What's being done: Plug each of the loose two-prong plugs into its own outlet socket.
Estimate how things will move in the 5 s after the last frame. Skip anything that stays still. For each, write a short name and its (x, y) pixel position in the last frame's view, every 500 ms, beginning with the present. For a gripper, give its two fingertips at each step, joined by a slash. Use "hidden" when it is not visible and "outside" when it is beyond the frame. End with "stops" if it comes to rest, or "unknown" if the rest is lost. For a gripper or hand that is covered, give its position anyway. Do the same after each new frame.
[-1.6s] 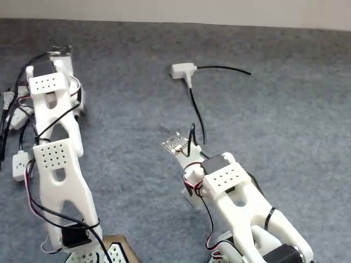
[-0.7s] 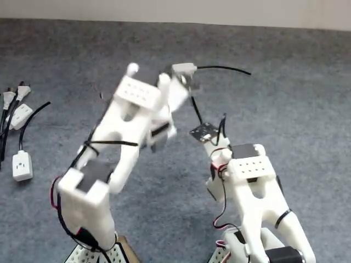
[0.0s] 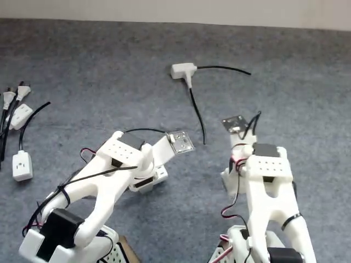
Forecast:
white outlet socket with black cord: (155, 177) (159, 186) (161, 192) stops
white two-prong plug with black cord: (23, 92) (23, 92) (23, 92) (23, 92) (23, 92) (23, 92) (22, 90) (25, 89) (30, 88) hidden hidden
white outlet socket with black cord: (22, 166) (22, 166) (22, 166) (22, 166) (23, 165) hidden (21, 156) hidden hidden hidden hidden
left gripper: (148, 192)/(143, 175) (152, 202)/(143, 179) (129, 187)/(109, 168) (60, 157)/(33, 152) (22, 139)/(4, 136) (25, 119)/(7, 118) (26, 113)/(10, 110) (24, 111)/(12, 106) (25, 108)/(14, 104) outside (24, 114)/(5, 108)
right gripper: (229, 196)/(240, 193) (224, 198)/(235, 194) (209, 189)/(221, 184) (174, 159)/(186, 152) (181, 153)/(193, 147) (200, 175)/(211, 169) (205, 194)/(215, 188) (208, 201)/(217, 194) stops

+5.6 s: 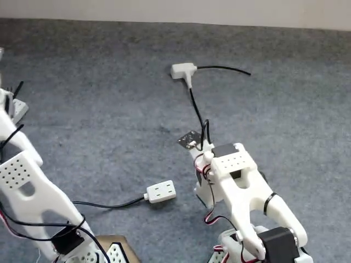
left gripper: (11, 118)/(0, 111) (3, 118)/(0, 112) outside (4, 105)/(0, 100) (21, 110)/(12, 102) (38, 115)/(25, 103) (55, 120)/(37, 105) (50, 117)/(36, 105) (44, 113)/(35, 104) (43, 113)/(35, 106) (45, 116)/(37, 108)

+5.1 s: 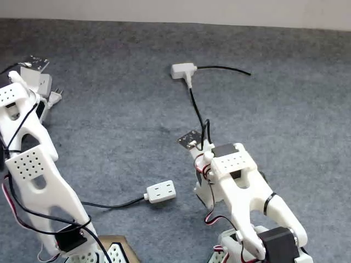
white two-prong plug with black cord: (54, 99) (67, 96) hidden hidden hidden (196, 142) hidden hidden hidden hidden hidden
left gripper: (45, 116)/(37, 108) (60, 111)/(54, 104) (125, 102)/(118, 96) (188, 139)/(181, 133) (208, 153)/(194, 143) (158, 124)/(141, 118) (109, 116)/(93, 112) (89, 136)/(74, 133) (68, 157)/(54, 153) (66, 159)/(52, 155) (72, 155)/(56, 151)
right gripper: (206, 207)/(215, 200) (206, 207)/(215, 200) (231, 189)/(241, 187) (247, 187)/(258, 188) (248, 187)/(258, 189) (234, 185)/(245, 183) (217, 176)/(230, 172) (203, 165)/(218, 160) (188, 154)/(205, 148) (191, 155)/(202, 151) (189, 157)/(197, 153)

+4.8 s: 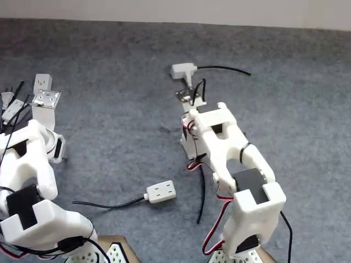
white two-prong plug with black cord: hidden hidden hidden (163, 152) hidden hidden hidden hidden hidden (140, 150) (145, 146)
left gripper: (65, 159)/(50, 156) (83, 148)/(63, 144) (101, 137)/(76, 132) (113, 131)/(88, 126) (117, 134)/(99, 129) (120, 136)/(104, 130) (121, 131)/(105, 124) (130, 139)/(106, 126) (131, 139)/(103, 127) (131, 137)/(101, 128) (129, 138)/(99, 128)
right gripper: (193, 156)/(201, 153) (183, 157)/(190, 154) (173, 159)/(180, 154) (161, 163)/(168, 158) (146, 171)/(152, 166) (138, 176)/(145, 170) (144, 179)/(150, 173) (142, 178)/(149, 172) (143, 169)/(149, 163) (144, 160)/(151, 154) (150, 157)/(157, 151)

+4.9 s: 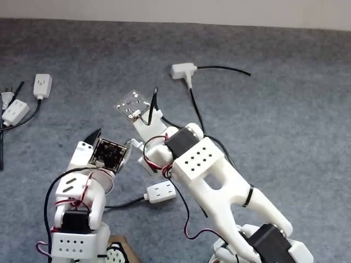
white two-prong plug with black cord: (140, 146) (165, 146) (172, 153) hidden hidden hidden hidden (157, 171) (144, 164) (145, 161) (148, 163)
left gripper: (131, 139)/(101, 128) (120, 134)/(88, 125) (120, 133)/(88, 124) (120, 133)/(88, 124) (120, 133)/(88, 124) (120, 133)/(88, 124) (124, 136)/(93, 127) (137, 144)/(106, 132) (132, 142)/(101, 133) (135, 140)/(104, 130) (138, 142)/(105, 130)
right gripper: (145, 157)/(152, 150) (168, 158)/(175, 153) (175, 168)/(185, 162) (175, 171)/(187, 164) (174, 172)/(185, 164) (175, 169)/(185, 163) (171, 171)/(179, 166) (158, 180)/(165, 174) (145, 174)/(153, 168) (146, 172)/(154, 165) (149, 173)/(157, 167)

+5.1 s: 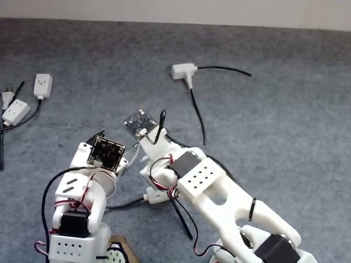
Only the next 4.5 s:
white two-prong plug with black cord: (149, 163) (150, 162) (151, 160) (155, 155) hidden hidden hidden hidden hidden hidden
left gripper: (139, 143)/(105, 130) (142, 145)/(109, 132) (146, 148)/(114, 134) (147, 152)/(116, 136) (105, 139)/(60, 144) (106, 145)/(60, 145) (121, 158)/(71, 150) (118, 160)/(85, 152) (135, 187)/(116, 171) (154, 214)/(144, 189)
right gripper: (150, 174)/(157, 168) (151, 172)/(158, 166) (152, 170)/(160, 164) (156, 164)/(163, 158) (168, 173)/(178, 167) (174, 174)/(184, 169) (182, 173)/(192, 168) (189, 170)/(200, 164) (197, 166)/(208, 160) (204, 163)/(214, 157)

